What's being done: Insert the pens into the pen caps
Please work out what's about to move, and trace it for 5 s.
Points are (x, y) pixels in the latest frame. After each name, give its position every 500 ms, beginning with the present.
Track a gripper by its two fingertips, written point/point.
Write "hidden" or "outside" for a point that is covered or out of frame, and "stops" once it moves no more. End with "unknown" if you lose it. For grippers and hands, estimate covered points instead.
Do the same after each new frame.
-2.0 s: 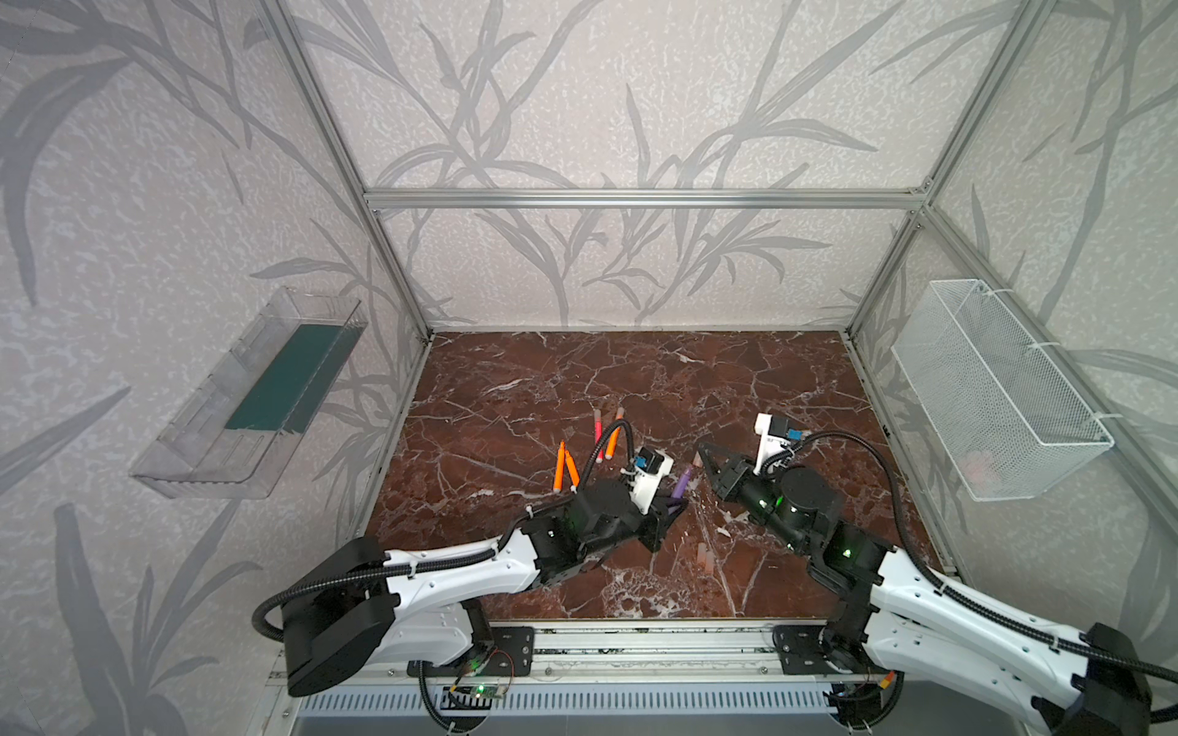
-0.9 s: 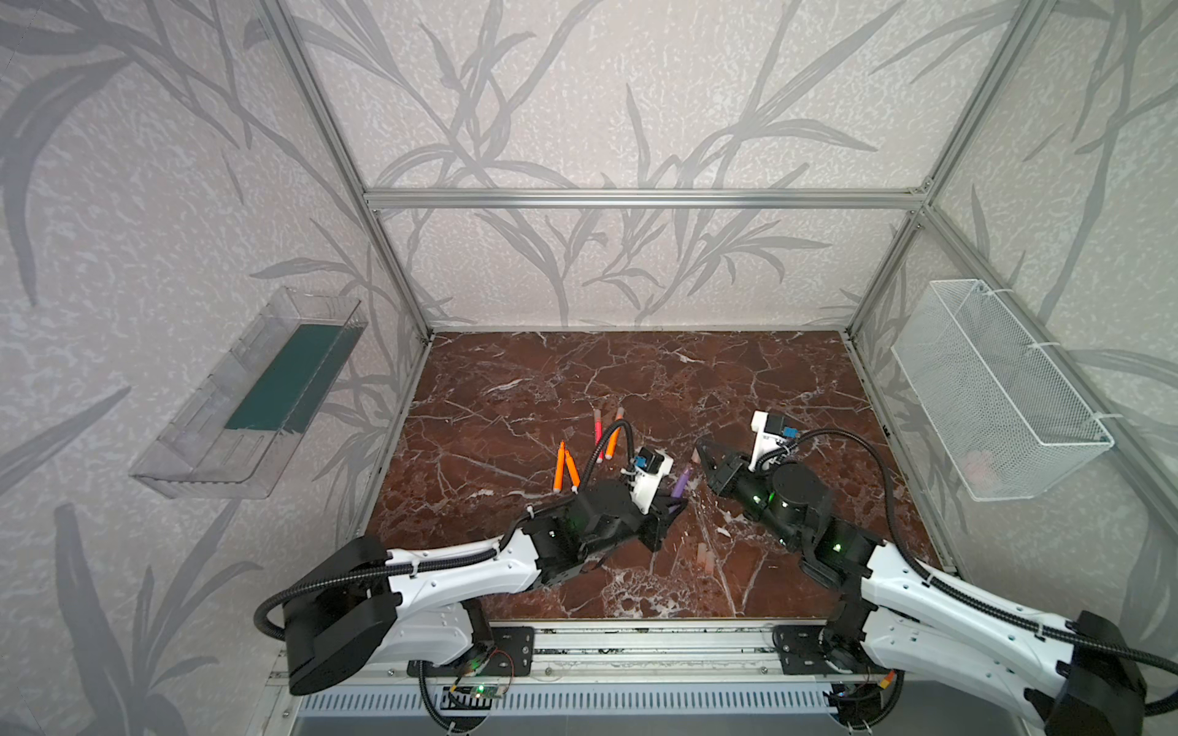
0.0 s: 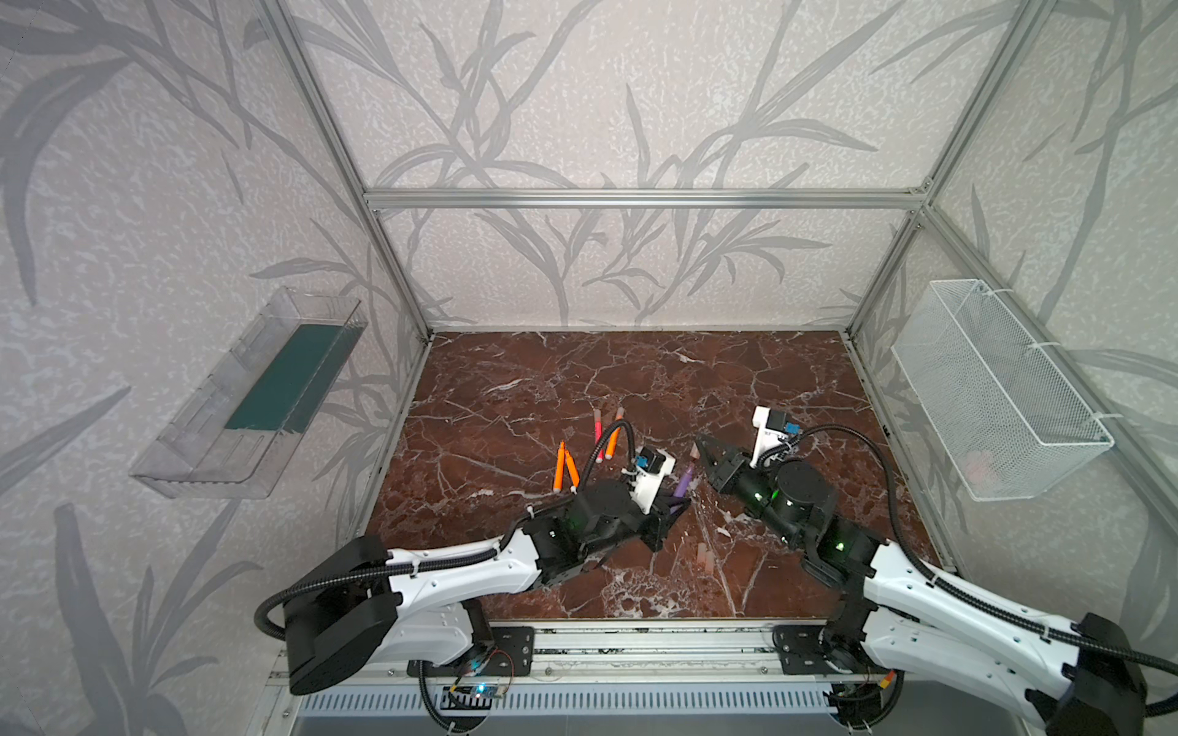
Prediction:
robot's right gripper: (697, 437)/(700, 437) (696, 436)/(699, 437) (692, 447)/(695, 447) (688, 454)/(692, 454) (698, 471)/(709, 469) (699, 448)/(715, 447) (691, 447)/(703, 447) (692, 449)/(696, 449) (694, 451)/(698, 451) (691, 454)/(694, 454) (686, 457)/(690, 458)

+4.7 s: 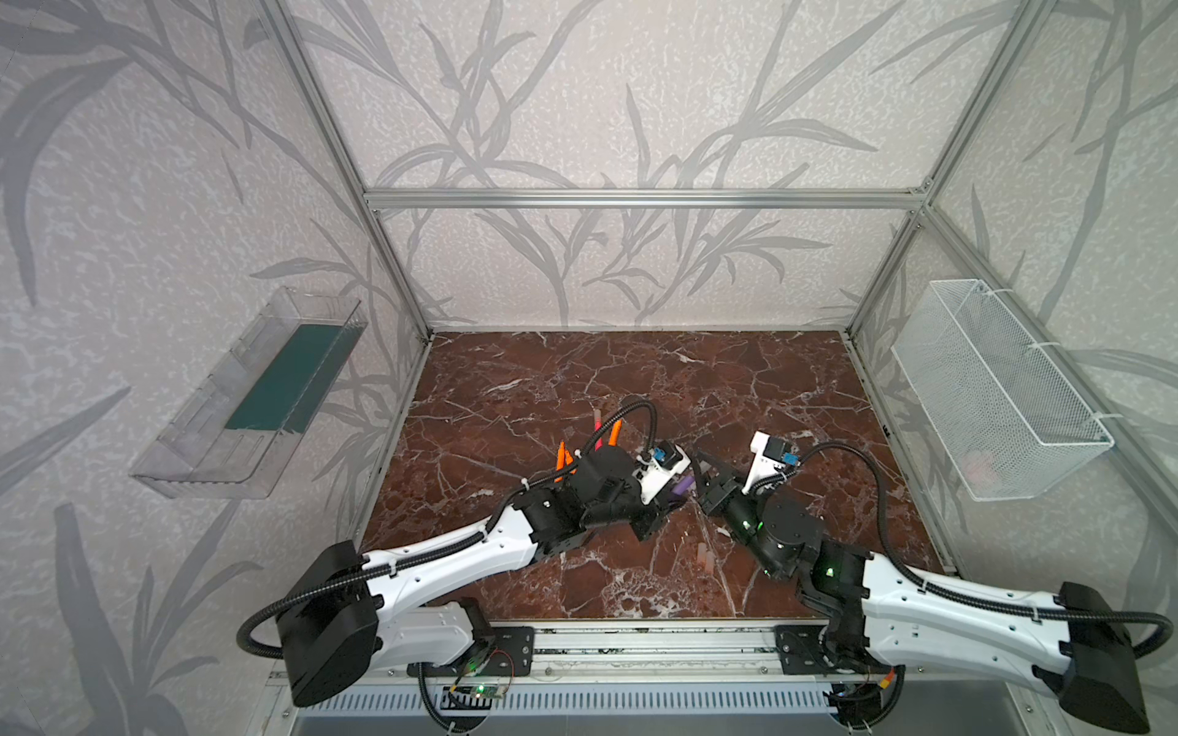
purple pen: (677, 491) (664, 470) (650, 450) (637, 429) (639, 431) hidden (633, 467) stops
translucent pen cap: hidden hidden hidden (646, 403) (646, 408) hidden hidden (640, 443) stops
robot's left gripper: (679, 486)/(683, 491) (673, 489)/(677, 494) (671, 494)/(674, 499) (640, 431)/(645, 434) (639, 445)/(643, 446) (632, 457)/(637, 458) (631, 458)/(642, 461) (584, 444)/(603, 445) (565, 471)/(582, 469) (568, 481)/(583, 478) (581, 470)/(586, 470)
robot's right gripper: (689, 458)/(693, 459) (681, 461)/(685, 461) (679, 465)/(682, 465) (715, 490)/(744, 486) (782, 483)/(821, 491) (774, 480)/(817, 492) (759, 477)/(799, 489) (753, 479)/(793, 489) (747, 483)/(785, 493) stops

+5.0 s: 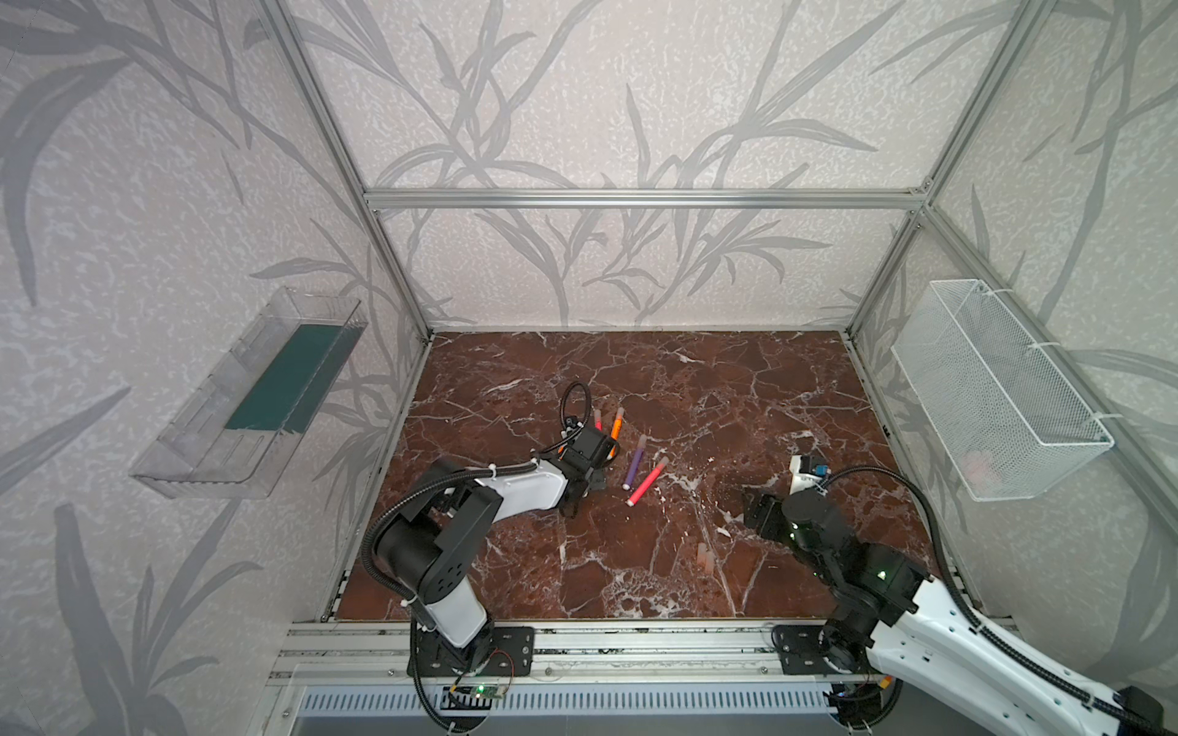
orange pen: hidden hidden (588, 453) (589, 454) (589, 454) (592, 456) (614, 468) (655, 492) (672, 499) stops
translucent pen cap: (707, 559) (707, 559) (707, 559) (707, 559) hidden hidden hidden hidden (745, 476) (716, 468) (705, 469)
robot's left gripper: (581, 470)/(586, 470) (582, 458)/(587, 457) (588, 461)/(593, 461) (590, 459)/(594, 460) (590, 460)/(595, 460) (590, 460)/(595, 460) (614, 474)/(618, 476) (657, 499)/(660, 502) (675, 501)/(678, 505) stops
robot's right gripper: (744, 490)/(778, 498) (714, 544)/(740, 545) (708, 559)/(727, 559) (708, 559)/(720, 559) (712, 562)/(726, 560) (716, 565)/(726, 563) (726, 546)/(732, 545) (764, 492)/(768, 492) (742, 468)/(745, 468) (717, 462)/(721, 462) (710, 456)/(713, 457)

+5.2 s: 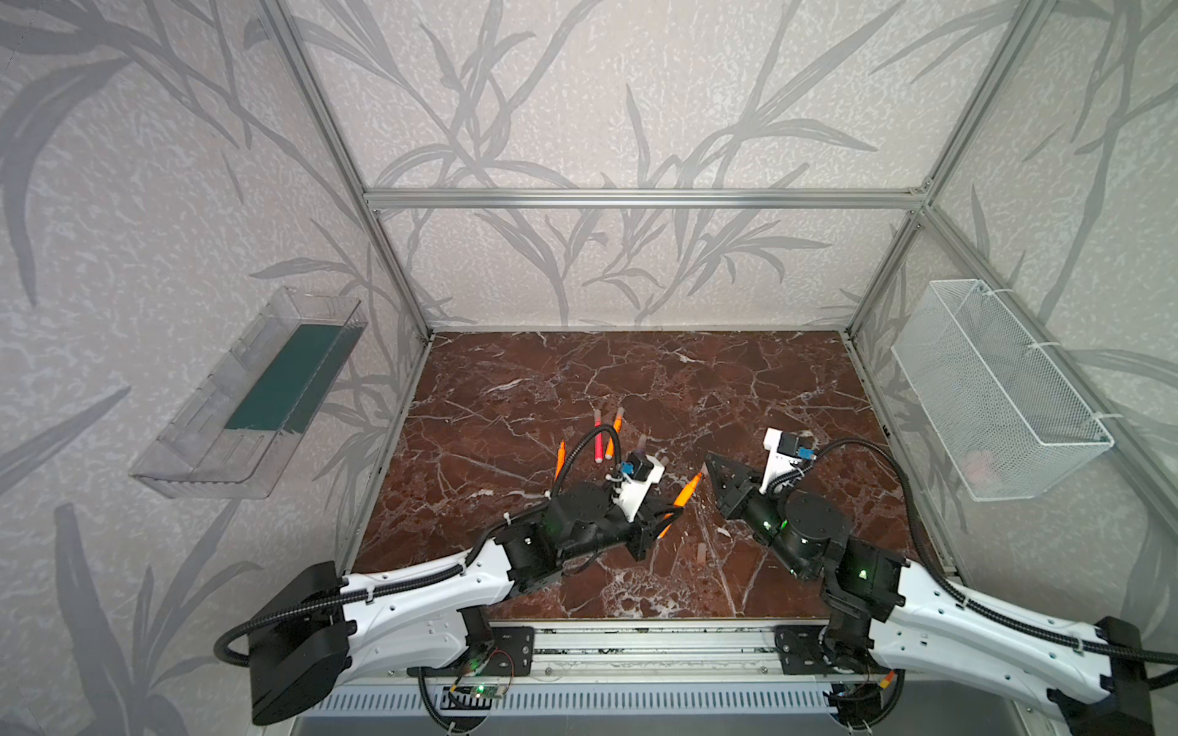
orange pen: (679, 504) (670, 499) (672, 499) (676, 496) (679, 496) (682, 498) (687, 499) (685, 497) (683, 495) (656, 481) (635, 472)
translucent pen cap: (703, 469) hidden hidden hidden hidden hidden hidden hidden hidden hidden (681, 478)
robot's left gripper: (679, 507)/(682, 511) (671, 501)/(675, 505) (672, 503)/(676, 506) (677, 500)/(680, 503) (678, 501)/(682, 504) (683, 504)/(686, 508) (689, 505)/(692, 509) (688, 503)/(697, 511) (689, 504)/(696, 511) (675, 489)/(679, 492) (642, 480)/(646, 482)
robot's right gripper: (708, 455)/(711, 455) (730, 454)/(734, 456) (746, 520)/(752, 521) (738, 528)/(747, 531) (731, 505)/(755, 513) (707, 491)/(724, 496) (681, 487)/(690, 490) (681, 488)/(684, 489) (674, 490)/(678, 490) (681, 486)/(697, 489) (715, 509)/(737, 515)

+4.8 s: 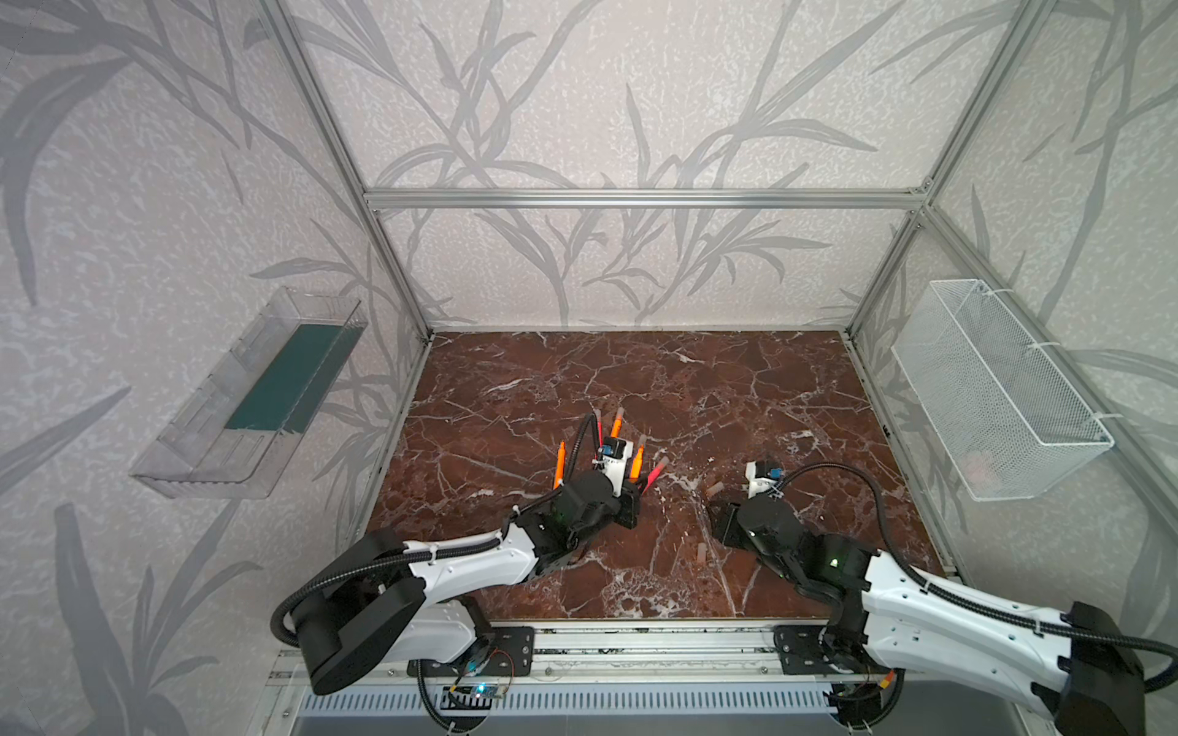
orange pen: (635, 471) (635, 472) (631, 470) (627, 470) (626, 471) (628, 473) (641, 479) (665, 484) (679, 487) stops
translucent pen cap: (681, 478) (681, 478) (681, 478) hidden hidden hidden (710, 458) (701, 456) stops
robot's left gripper: (642, 478)/(647, 480) (642, 481)/(647, 483) (641, 477)/(646, 479) (637, 477)/(642, 479) (636, 478)/(640, 480) (636, 478)/(640, 480) (648, 488)/(652, 490) (677, 497)/(681, 500) (691, 499)/(695, 502) stops
robot's right gripper: (707, 503)/(729, 508) (710, 504)/(733, 511) (697, 484)/(718, 490) (695, 475)/(713, 479) (701, 475)/(711, 478) (712, 484)/(717, 485) (720, 456)/(725, 457) (701, 443)/(704, 445) (691, 439)/(694, 440) stops

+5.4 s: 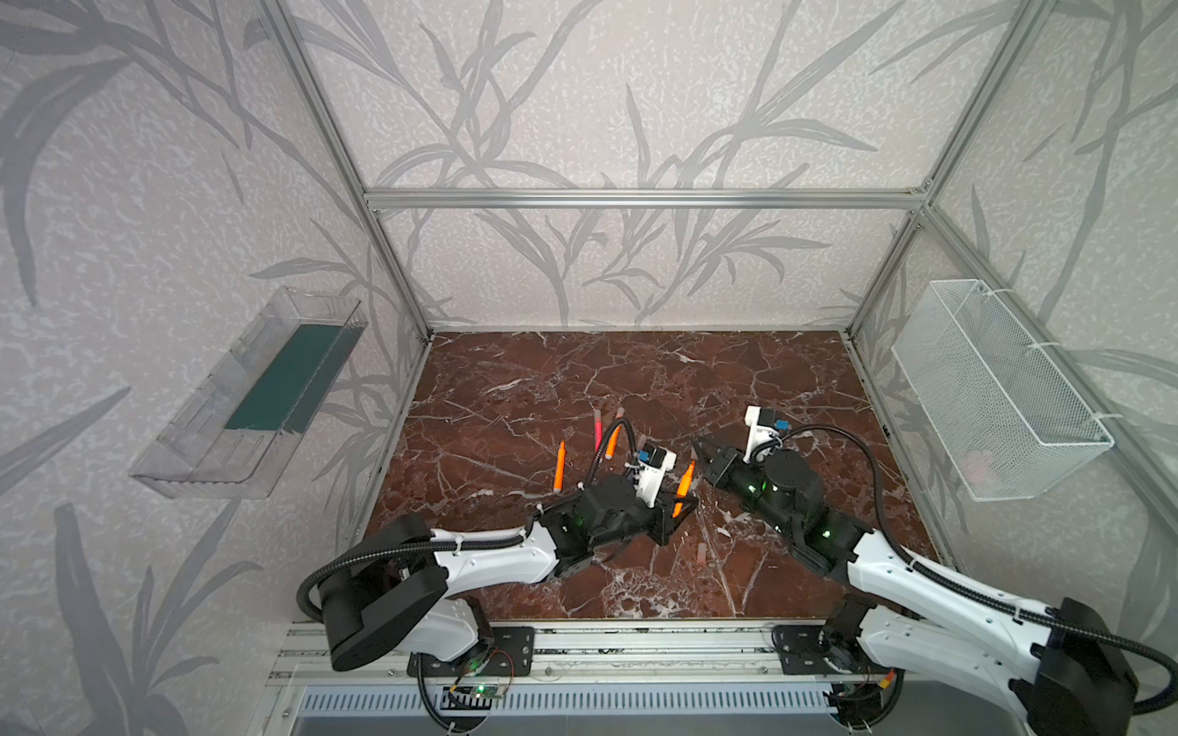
robot's right gripper: (694, 438)/(697, 439) (689, 443)/(692, 444) (685, 448)/(688, 449) (689, 449)/(691, 450) (690, 455)/(695, 456) (706, 465)/(716, 467) (709, 448)/(723, 448) (683, 442)/(697, 441) (688, 442)/(692, 441) (692, 453)/(695, 452) (687, 457)/(690, 456)

